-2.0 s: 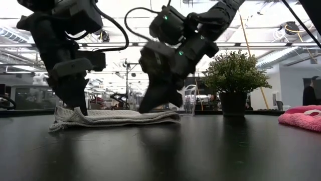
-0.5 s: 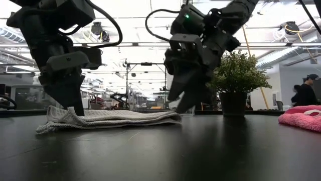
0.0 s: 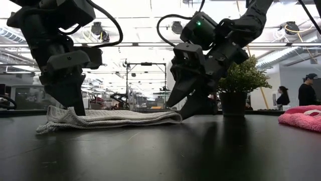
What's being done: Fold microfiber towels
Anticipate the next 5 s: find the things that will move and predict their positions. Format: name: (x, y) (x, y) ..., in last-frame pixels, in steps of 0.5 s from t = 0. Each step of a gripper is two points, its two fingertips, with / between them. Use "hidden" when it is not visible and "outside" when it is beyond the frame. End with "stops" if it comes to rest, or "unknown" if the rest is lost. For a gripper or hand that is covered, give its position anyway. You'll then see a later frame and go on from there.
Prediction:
gray microfiber towel: (108, 119) (115, 119) (122, 119) (129, 119) (128, 119) (128, 119) (128, 118) (128, 118) (125, 117) (127, 118) (128, 119)
left gripper: (81, 117)/(85, 116) (76, 113)/(80, 112) (71, 109)/(74, 108) (66, 105)/(69, 104) (62, 108)/(67, 108) (75, 111)/(81, 108) (74, 113)/(85, 102) (88, 102)/(100, 95) (86, 113)/(99, 114) (89, 115)/(97, 115) (95, 114)/(98, 114)
right gripper: (168, 107)/(180, 120) (170, 110)/(179, 119) (173, 113)/(178, 119) (175, 116)/(178, 118) (173, 115)/(176, 118) (173, 114)/(176, 117) (174, 114)/(176, 117) (174, 114)/(176, 117) (171, 111)/(174, 114) (173, 114)/(176, 116) (176, 116)/(178, 118)

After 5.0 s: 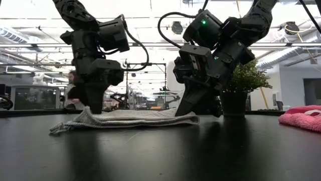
gray microfiber towel: (128, 119) (124, 107) (149, 64) (154, 73) (159, 81) (158, 87) (156, 94) (158, 99) (160, 101) stops
left gripper: (95, 114)/(98, 114) (112, 95)/(115, 96) (140, 51)/(143, 52) (143, 60)/(146, 61) (147, 68)/(150, 69) (146, 71)/(149, 72) (146, 76)/(148, 76) (147, 81)/(150, 81) (144, 77)/(148, 76) (130, 63)/(135, 61) (99, 43)/(104, 42)
right gripper: (176, 116)/(178, 118) (157, 90)/(160, 93) (156, 41)/(159, 44) (164, 55)/(167, 57) (172, 69)/(175, 71) (172, 79)/(174, 82) (172, 87)/(175, 90) (173, 89)/(177, 93) (172, 85)/(176, 89) (168, 72)/(171, 76) (159, 59)/(161, 60)

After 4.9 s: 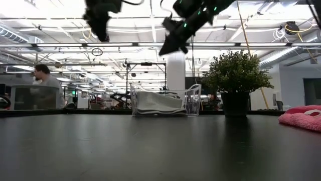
gray microfiber towel: (160, 103) (160, 103) (160, 103) (162, 103) (164, 104) (166, 105) stops
clear plastic bin: (166, 101) (166, 101) (166, 101) (167, 101) (169, 101) (171, 101) stops
left gripper: (103, 42)/(108, 42) (82, 46)/(87, 45) (66, 49)/(72, 48) (68, 48)/(74, 47) stops
right gripper: (159, 54)/(160, 55) (160, 78)/(162, 79) (164, 100)/(166, 101) (174, 108)/(176, 108) (175, 101)/(177, 101) (174, 92)/(176, 92) (179, 100)/(181, 100) (182, 106)/(184, 106) (181, 105)/(183, 105) (180, 91)/(182, 91) (189, 95)/(191, 95)

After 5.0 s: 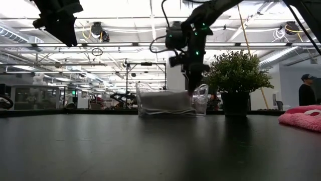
gray microfiber towel: (168, 103) (174, 105) (173, 106) (173, 107) (173, 107) (173, 107) (173, 106) (172, 103) (175, 106) stops
clear plastic bin: (172, 101) (179, 101) stops
right gripper: (189, 95)/(191, 95) (191, 92)/(193, 92) (174, 85)/(176, 86) (159, 91)/(161, 92) (151, 96)/(153, 98) (149, 100)/(152, 102) (153, 99)/(156, 99) (156, 87)/(159, 88) (163, 98)/(165, 99) (159, 96)/(161, 97) (162, 96)/(164, 96)

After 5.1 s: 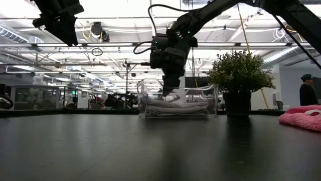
left gripper: (70, 46)/(77, 45) (76, 44)/(82, 43) (82, 42)/(88, 40) (87, 40)/(93, 38) (138, 54)/(143, 49) (146, 83)/(149, 81) (144, 89)/(146, 88) (130, 74)/(135, 73) (122, 67)/(127, 66) stops
right gripper: (163, 96)/(166, 97) (164, 85)/(167, 86) (166, 75)/(168, 75) (167, 64)/(169, 65) (186, 48)/(188, 49) (193, 45)/(195, 46) (202, 46)/(204, 47) (229, 55)/(232, 56) (275, 84)/(279, 84) (293, 107)/(298, 106) (288, 109)/(292, 108)

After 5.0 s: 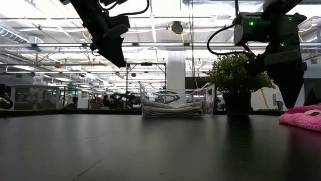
pink microfiber towel: (304, 118) (303, 118) (266, 106) (232, 103) (218, 101) (218, 102) (218, 102) (217, 102) (218, 101) (188, 93) (153, 78)
left gripper: (120, 68)/(125, 66) (120, 68)/(126, 66) (127, 71)/(133, 68) (143, 77)/(150, 72) (161, 79)/(166, 75) (167, 89)/(171, 85) (167, 109)/(171, 105) (167, 116)/(171, 114) (170, 99)/(173, 97) (144, 47)/(147, 45) (114, 37)/(117, 35)
right gripper: (288, 109)/(292, 108) (300, 113)/(305, 112) (232, 83)/(235, 84) (205, 71)/(208, 73) (195, 66)/(197, 68) (197, 67)/(198, 70) (198, 68)/(199, 71) (198, 68)/(199, 71) (198, 68)/(199, 71) (196, 67)/(197, 69) (187, 35)/(189, 37)

